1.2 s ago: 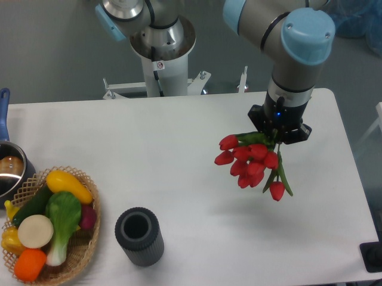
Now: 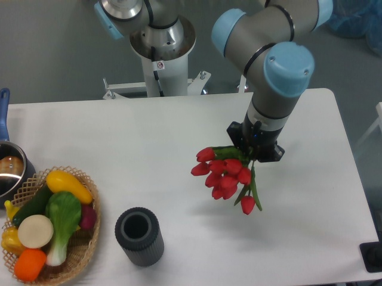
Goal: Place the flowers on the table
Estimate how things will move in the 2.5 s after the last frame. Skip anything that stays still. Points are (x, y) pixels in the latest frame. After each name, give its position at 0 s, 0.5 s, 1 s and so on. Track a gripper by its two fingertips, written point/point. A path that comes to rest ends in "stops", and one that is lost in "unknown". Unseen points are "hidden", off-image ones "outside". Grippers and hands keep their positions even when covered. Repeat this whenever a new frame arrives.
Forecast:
bouquet of red tulips: (229, 173) (223, 184) (218, 195) (214, 203) stops
black robot gripper: (246, 157)/(255, 160) (235, 165)/(248, 171) (225, 174)/(241, 182) (218, 179)/(238, 189) (225, 173)/(253, 187) (232, 166)/(268, 184)

